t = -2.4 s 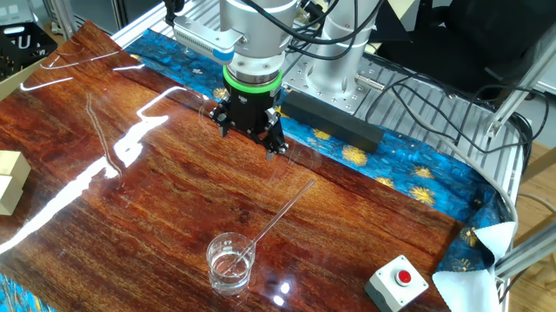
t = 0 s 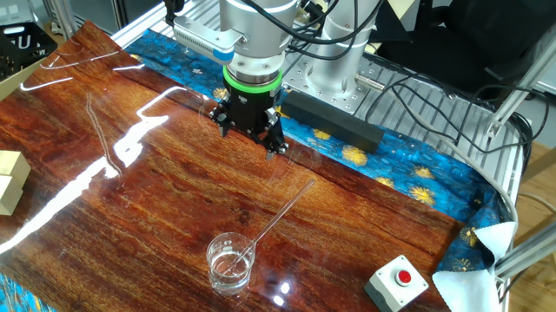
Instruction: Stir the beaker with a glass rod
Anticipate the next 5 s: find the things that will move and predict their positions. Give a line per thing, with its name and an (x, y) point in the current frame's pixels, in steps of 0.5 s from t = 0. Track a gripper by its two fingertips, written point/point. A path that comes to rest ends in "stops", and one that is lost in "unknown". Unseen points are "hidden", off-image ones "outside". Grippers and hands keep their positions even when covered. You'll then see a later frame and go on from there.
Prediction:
black two-finger gripper: (223, 136)/(268, 159) (225, 136)/(265, 159) (231, 135)/(254, 157) (235, 135)/(248, 155) (242, 133)/(254, 153) (257, 132)/(268, 152) (272, 129)/(281, 149) (288, 131)/(295, 151) (298, 139)/(306, 159) stops

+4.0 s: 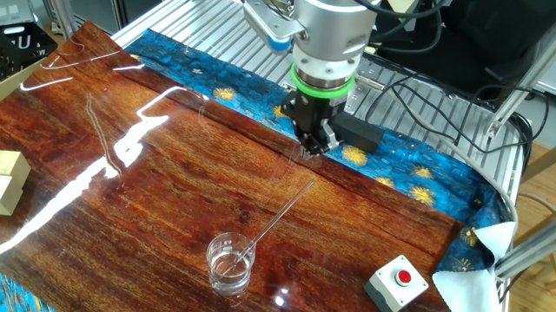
black two-finger gripper: (298, 139)/(306, 159) (299, 140)/(307, 159) (300, 140)/(308, 160) (300, 140)/(308, 160) (300, 140)/(307, 159) (300, 140)/(307, 160) (302, 145)/(310, 165) (303, 148)/(313, 166) (305, 150)/(315, 167) stops

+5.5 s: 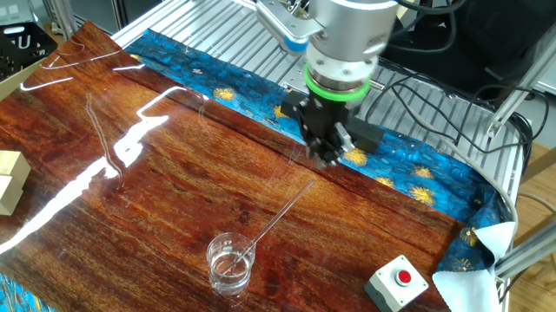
black two-finger gripper: (308, 155)/(320, 170) (316, 169)/(328, 184) (316, 171)/(328, 185) (314, 175)/(326, 189) (309, 178)/(320, 192) (307, 178)/(320, 198) (305, 181)/(315, 197) (303, 182)/(310, 197) (300, 183)/(308, 199) (298, 185)/(306, 200) (296, 187)/(304, 202)

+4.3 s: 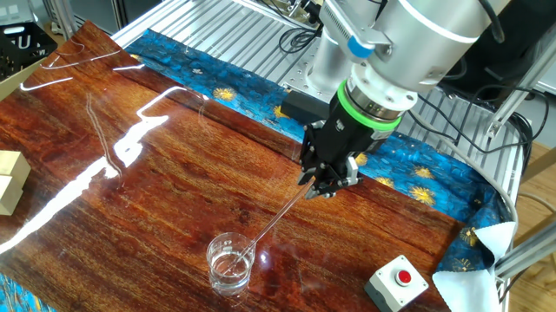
black two-finger gripper: (299, 184)/(307, 199) (297, 186)/(305, 201) (295, 188)/(302, 203) (293, 190)/(301, 205) (292, 192)/(299, 207) (291, 194)/(298, 209) (290, 196)/(297, 211) (288, 196)/(295, 211) stops

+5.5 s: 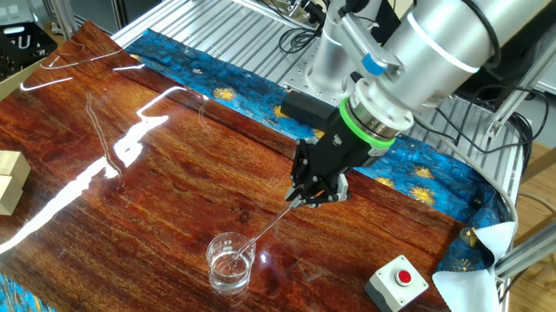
clear glass rod: (269, 226) (266, 224) (262, 223) (258, 223) (254, 222) (252, 220) (250, 219) (247, 218) (238, 218) (235, 220) (234, 221)
black two-finger gripper: (287, 199)/(290, 208) (282, 197)/(286, 205) (278, 194)/(282, 202) (272, 192)/(276, 200) (268, 192)/(271, 199) (265, 189)/(268, 196) (264, 186)/(268, 193) (261, 184)/(264, 191) (254, 182)/(257, 189) (247, 186)/(250, 193) (244, 188)/(247, 195)

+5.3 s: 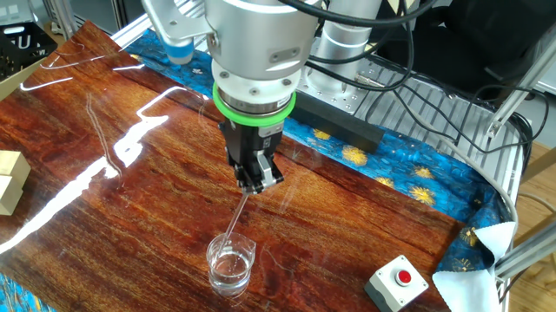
clear glass rod: (234, 221) (247, 222) (254, 224) (253, 227) (252, 231) (250, 228) (246, 223) (242, 218) (255, 225) (259, 239) (254, 239)
black two-finger gripper: (242, 189)/(246, 196) (255, 190)/(259, 197) (261, 192)/(265, 198) (260, 199)/(263, 206) (258, 207)/(261, 213) (256, 203)/(259, 210) (253, 195)/(256, 202) (250, 186)/(254, 193) (267, 193)/(270, 200) (267, 218)/(270, 224) (259, 219)/(262, 226)

